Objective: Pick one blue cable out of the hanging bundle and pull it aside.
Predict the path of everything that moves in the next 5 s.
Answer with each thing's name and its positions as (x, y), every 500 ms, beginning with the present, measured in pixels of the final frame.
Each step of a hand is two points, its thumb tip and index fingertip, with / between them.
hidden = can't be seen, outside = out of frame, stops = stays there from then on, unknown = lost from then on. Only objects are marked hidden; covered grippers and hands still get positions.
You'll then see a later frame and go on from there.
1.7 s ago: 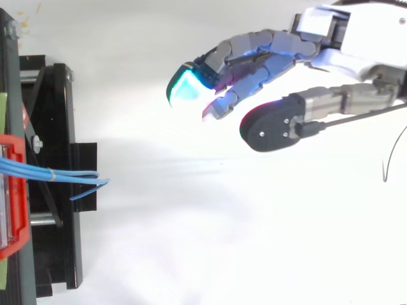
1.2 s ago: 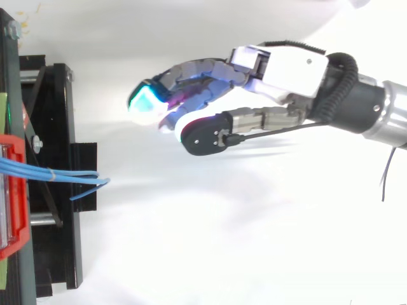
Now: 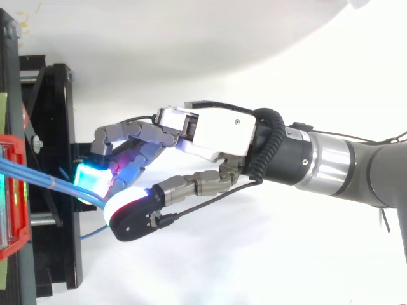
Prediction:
single blue cable: (60, 182) (60, 177) (60, 173) (58, 161) (58, 173) (54, 181) (46, 188) (46, 189) (50, 184) (53, 183) (60, 181)
bundle of blue cables: (57, 186) (54, 190) (51, 195) (47, 198) (51, 197) (50, 197) (45, 197) (44, 195) (47, 195) (50, 194) (55, 192)
robot hand: (109, 216)/(87, 197) (102, 221)/(83, 207) (96, 226)/(80, 218) (85, 225)/(72, 220) (98, 220)/(87, 211) (99, 221)/(85, 205) (91, 228)/(54, 205) (91, 225)/(43, 203) (92, 221)/(49, 205) (92, 226)/(57, 216) (95, 218)/(69, 214)

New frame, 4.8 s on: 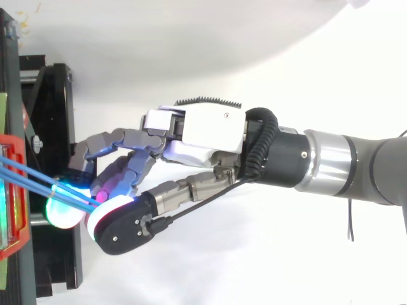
single blue cable: (55, 182) (70, 180) (77, 178) (74, 175) (77, 171) (81, 159) (82, 141) (82, 138) (81, 140) (82, 152) (85, 156)
bundle of blue cables: (51, 193) (65, 190) (70, 186) (68, 183) (71, 178) (63, 173) (47, 168) (48, 168) (55, 170) (55, 173) (53, 175)
robot hand: (93, 229)/(62, 222) (97, 213)/(78, 210) (99, 210)/(86, 208) (107, 220)/(84, 207) (103, 203)/(84, 201) (106, 187)/(92, 186) (122, 187)/(102, 165) (118, 171)/(104, 162) (113, 164)/(104, 164) (135, 180)/(128, 177) (155, 185)/(152, 179)

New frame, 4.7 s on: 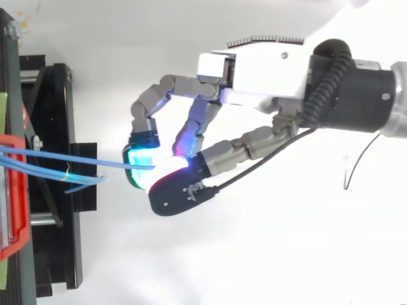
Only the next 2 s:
single blue cable: (83, 160) (86, 153) (88, 149) stops
robot hand: (150, 191)/(144, 184) (158, 182)/(157, 175) (163, 177)/(165, 169) stops

